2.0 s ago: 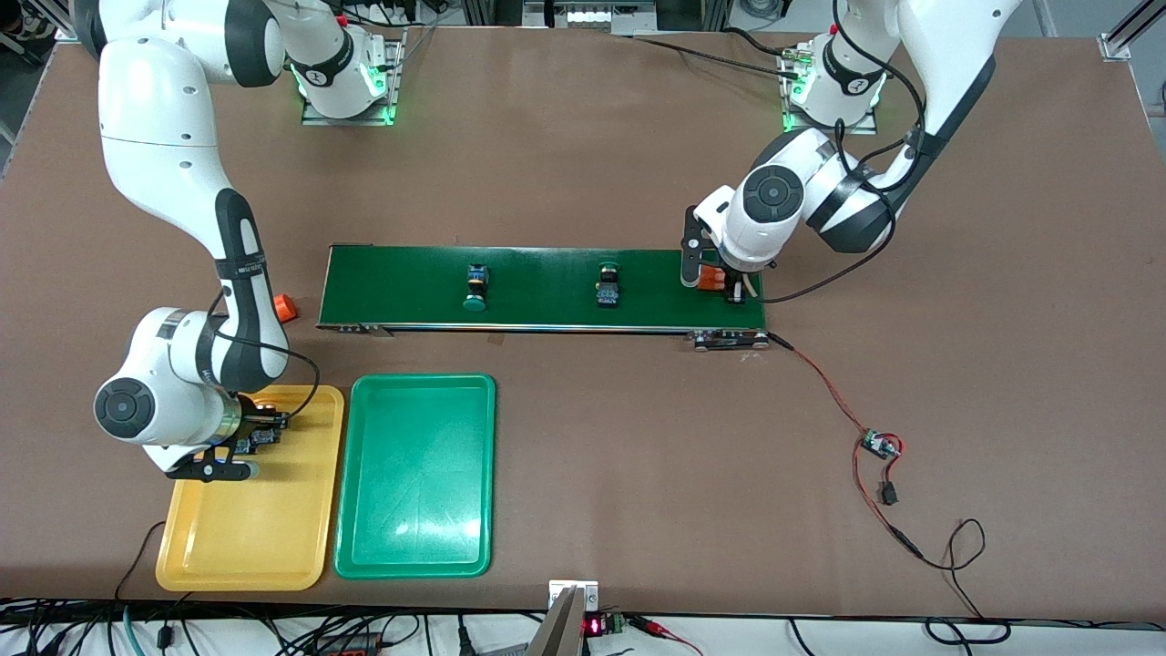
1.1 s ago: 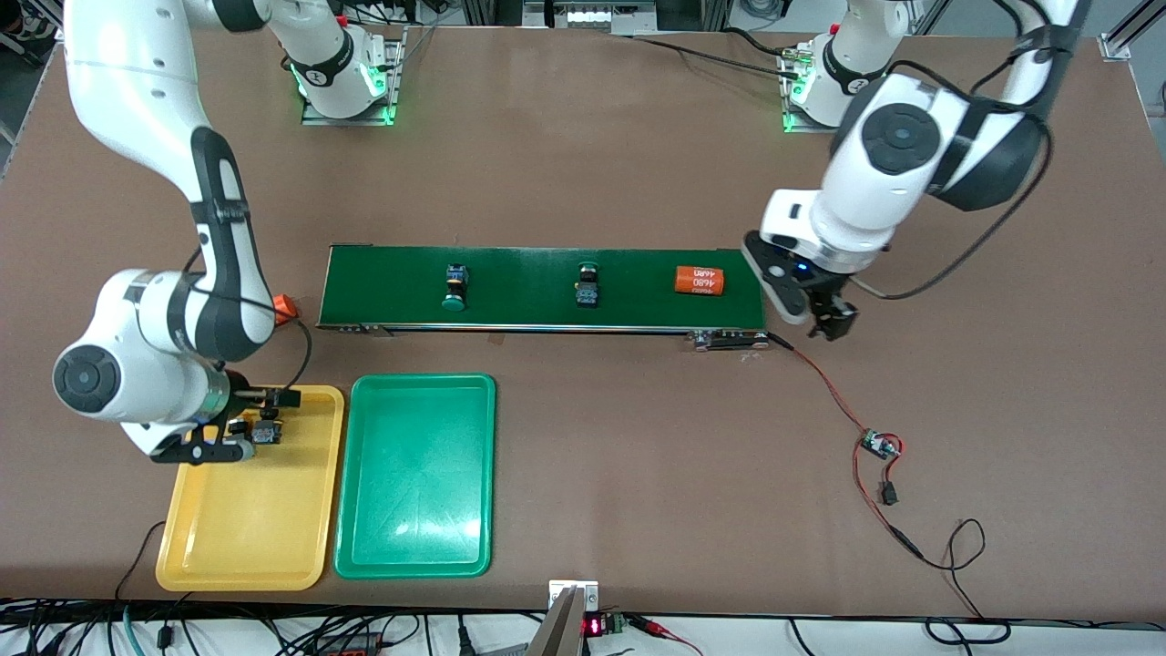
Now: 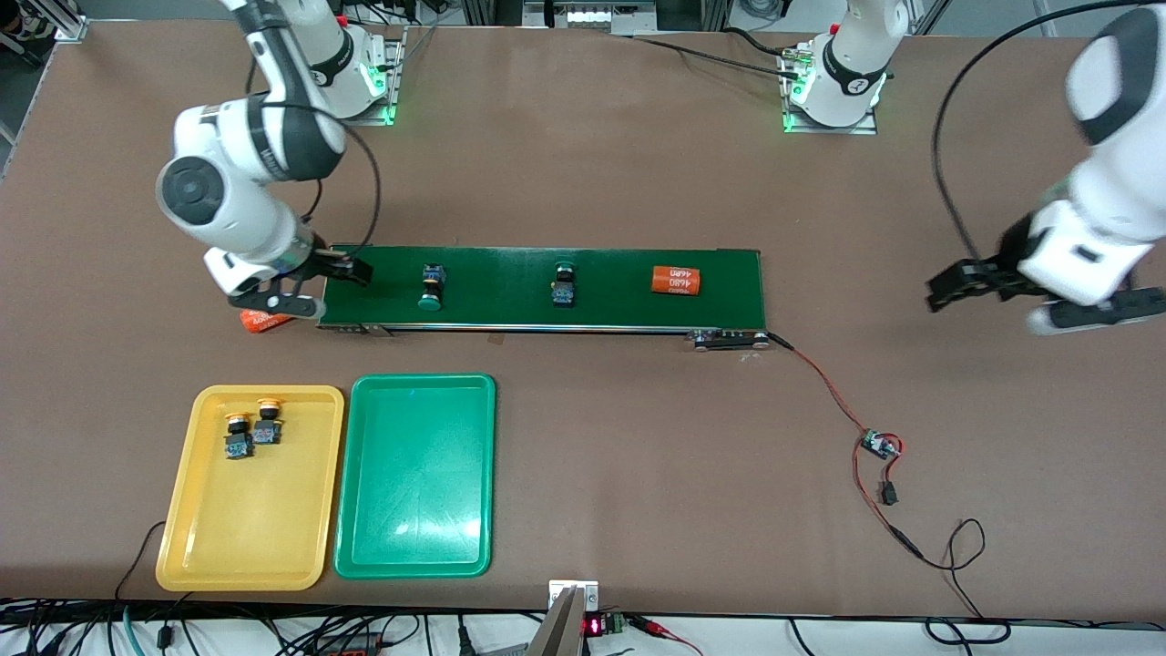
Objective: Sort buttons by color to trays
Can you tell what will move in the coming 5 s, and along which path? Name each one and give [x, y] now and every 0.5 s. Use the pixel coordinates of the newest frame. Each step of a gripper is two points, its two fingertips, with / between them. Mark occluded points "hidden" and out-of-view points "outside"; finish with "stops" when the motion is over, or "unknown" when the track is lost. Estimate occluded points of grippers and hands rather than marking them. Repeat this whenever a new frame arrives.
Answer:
green push button: [432, 286] [420, 286] [408, 286] [397, 286] [390, 286] [382, 302] [373, 322] [387, 369] [396, 387] [405, 405] [411, 418]
green push button: [563, 284] [551, 284] [541, 284] [529, 284] [519, 284] [509, 284] [497, 283] [486, 282] [475, 282] [463, 282] [452, 282]
orange cylinder: [676, 281] [664, 280] [652, 279] [641, 279] [631, 279] [621, 279] [610, 279] [597, 279] [586, 279] [576, 279] [565, 279]
robot's left gripper: [933, 305]/[997, 295] [1005, 291]/[1071, 276] [1019, 283]/[1086, 270] [1007, 296]/[1073, 284] [1019, 294]/[1089, 286] [1022, 290]/[1093, 285] [1017, 282]/[1087, 277] [1016, 279]/[1086, 273] stops
robot's right gripper: [312, 275]/[362, 283] [336, 277]/[387, 281] [346, 278]/[397, 281] [352, 288]/[401, 291] [355, 290]/[400, 293] [369, 294]/[386, 295] [362, 313]/[380, 313] [377, 383]/[396, 382] [387, 424]/[406, 423] [385, 425]/[412, 423] [369, 418]/[421, 415]

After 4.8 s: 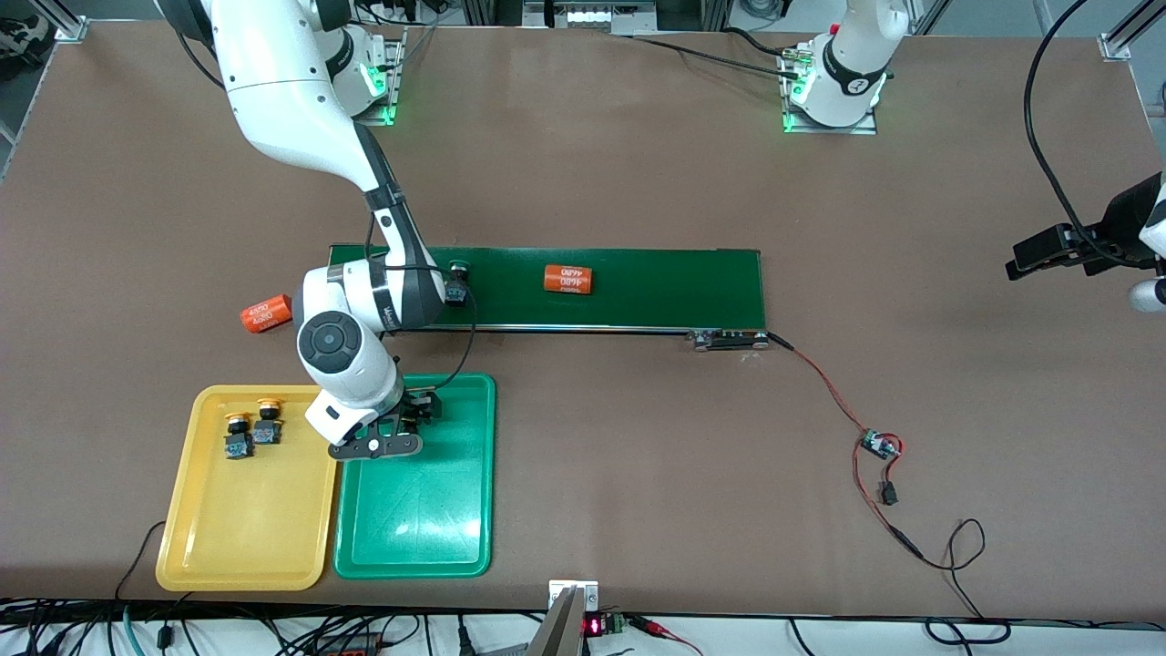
green push button: [455, 282] [445, 282] [433, 282] [423, 282] [413, 283] [410, 284] [401, 286] [386, 299] [417, 347] [455, 410] [451, 431]
orange cylinder: [568, 279] [556, 279] [544, 279] [532, 279] [520, 279] [510, 279] [498, 277] [488, 277] [478, 277] [472, 277] hidden
robot's right gripper: [374, 424]/[424, 420] [347, 384]/[400, 384] [336, 325]/[386, 328] [359, 310]/[408, 311] [370, 306]/[419, 307] [379, 304]/[422, 304] [388, 307]/[408, 307] [373, 324]/[394, 323] [399, 374]/[423, 370] [438, 445]/[460, 440] [436, 454]/[460, 449]

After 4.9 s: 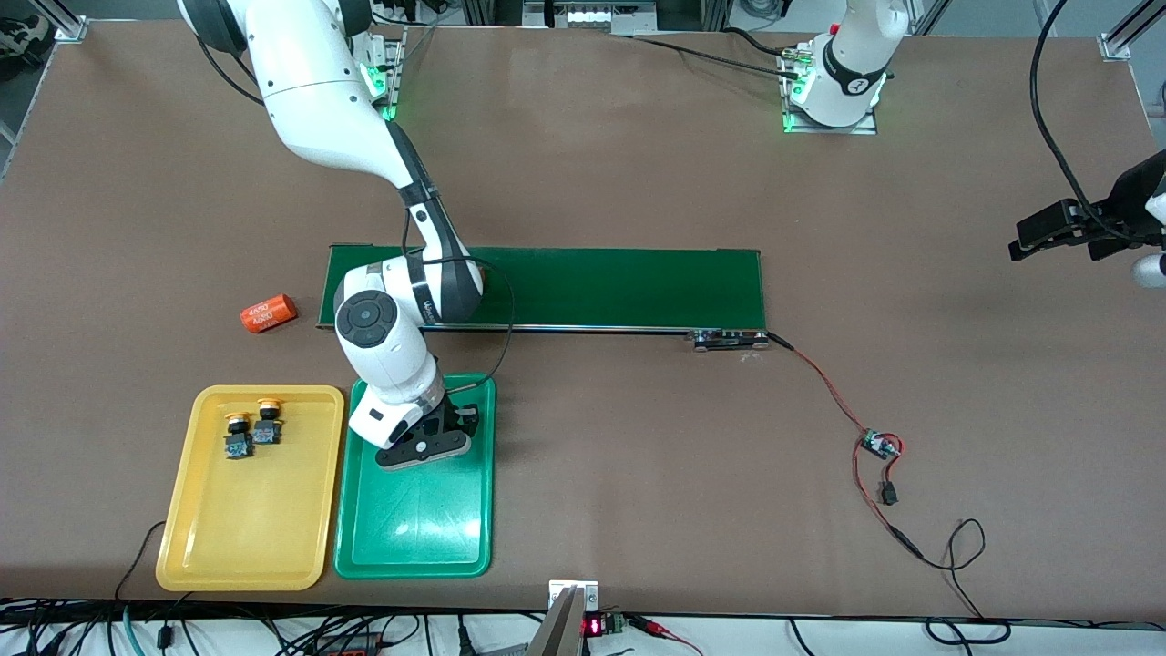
orange cylinder: hidden hidden hidden [426, 275] [415, 275] [404, 275] [393, 275] [384, 275] [372, 275] [362, 275] [351, 275]
robot's right gripper: [436, 453]/[459, 448] [421, 456]/[473, 444] [391, 445]/[445, 435] [257, 349]/[321, 343] [156, 257]/[227, 248] [69, 224]/[138, 216] stops

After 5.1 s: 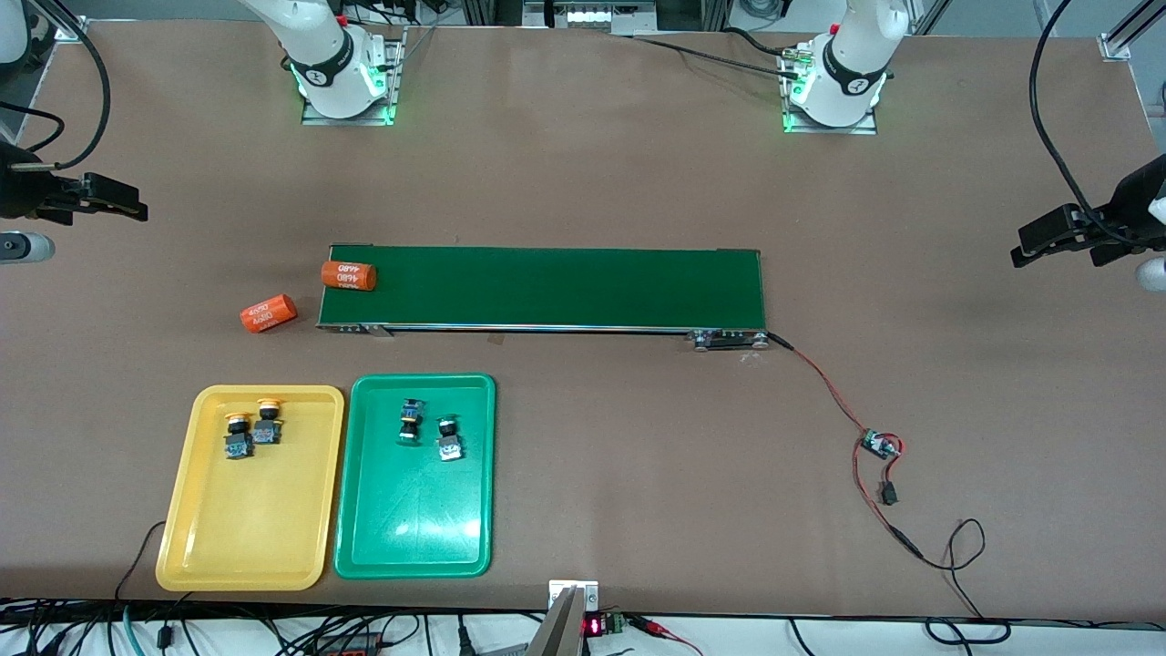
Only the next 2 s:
orange cylinder: [348, 275] [337, 274] [322, 274] [301, 275] [283, 272]

